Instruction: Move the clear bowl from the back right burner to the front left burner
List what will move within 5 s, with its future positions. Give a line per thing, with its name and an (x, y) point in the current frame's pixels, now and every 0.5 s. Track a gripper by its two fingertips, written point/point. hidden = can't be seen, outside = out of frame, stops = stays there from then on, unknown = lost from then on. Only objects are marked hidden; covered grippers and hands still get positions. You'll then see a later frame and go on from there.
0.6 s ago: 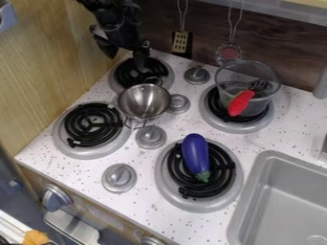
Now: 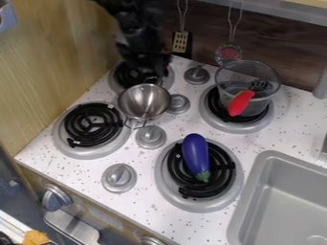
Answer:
clear mesh bowl: (247, 88) (247, 88) (247, 88) (247, 88) (247, 88) (247, 90) (248, 93) (248, 96) (241, 88) (219, 75) (186, 70)
red-handled fork: (246, 98) (246, 98) (246, 98) (246, 98) (246, 98) (245, 99) (243, 101) (242, 103) (239, 96) (217, 84) (188, 78)
small green toy vegetable: (236, 99) (236, 99) (236, 99) (236, 99) (236, 99) (233, 100) (230, 103) (226, 105) (224, 95) (202, 81) (170, 77)
black robot gripper: (131, 68)/(161, 78) (161, 70)/(192, 76) (191, 71)/(224, 75) (196, 80)/(228, 83) (201, 88)/(233, 91) (205, 92)/(232, 94) (209, 94)/(227, 95) (212, 95)/(222, 95) (205, 89)/(214, 88) (180, 80)/(188, 78) (147, 79)/(155, 76)

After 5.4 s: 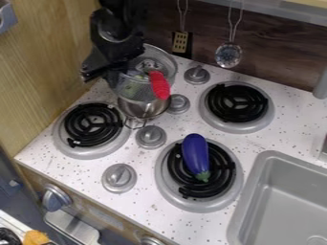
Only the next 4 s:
clear mesh bowl: (146, 74) (116, 90) (101, 98) (94, 104) (92, 103) (91, 102) stops
red-handled fork: (157, 81) (131, 94) (118, 100) (111, 105) stops
small green toy vegetable: (133, 87) (106, 103) (92, 110) (86, 116) (87, 115) (91, 115) stops
black robot gripper: (112, 88)/(119, 84) (85, 105)/(92, 101) (71, 112)/(78, 108) (65, 117)/(72, 113) (64, 121)/(72, 116) (63, 128)/(82, 114) (55, 133)/(85, 114) (81, 103)/(115, 93) (106, 73)/(145, 71)

